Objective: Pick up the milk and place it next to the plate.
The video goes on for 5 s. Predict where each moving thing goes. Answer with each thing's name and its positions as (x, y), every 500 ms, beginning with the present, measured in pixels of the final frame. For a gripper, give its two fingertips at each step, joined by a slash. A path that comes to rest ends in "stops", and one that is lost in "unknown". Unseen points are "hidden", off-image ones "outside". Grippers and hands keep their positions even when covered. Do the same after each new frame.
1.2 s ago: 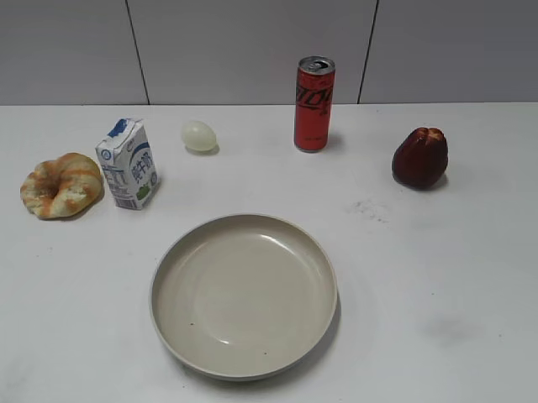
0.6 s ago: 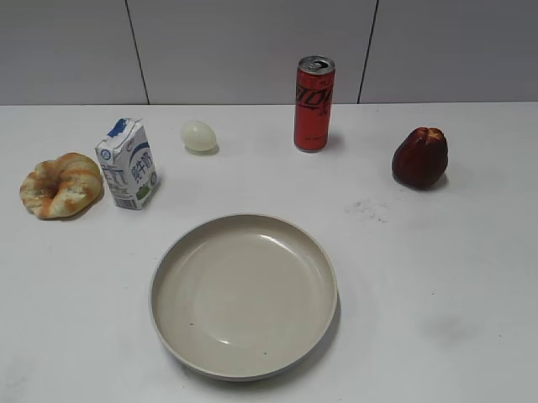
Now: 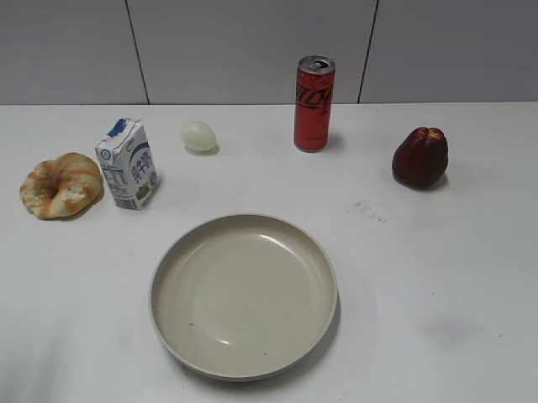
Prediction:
white and blue milk carton: (128, 164) (128, 164) (128, 164) (127, 164) (124, 165) (129, 154) (162, 111) (207, 146) (234, 164) (245, 177) (250, 186)
robot's left gripper: outside (18, 105)/(71, 112) (86, 136)/(131, 144) (105, 165)/(142, 172) (117, 165)/(135, 168) (112, 165)/(131, 169) (156, 104)/(173, 112) (224, 139)/(231, 152) (235, 160)/(238, 174) (245, 176)/(247, 190) (248, 147)/(254, 177)

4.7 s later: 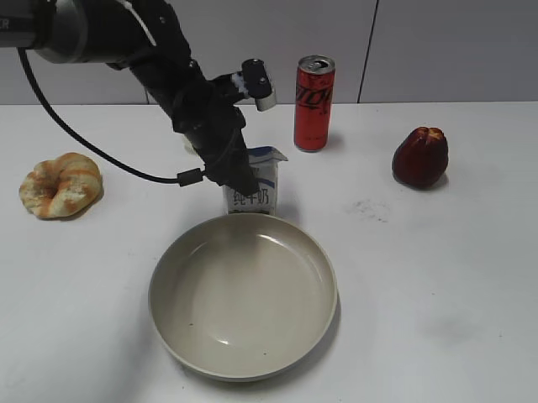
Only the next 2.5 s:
robot's left gripper: (250, 172)/(253, 193) (239, 90)/(249, 121) (51, 19)/(92, 30) outside outside outside

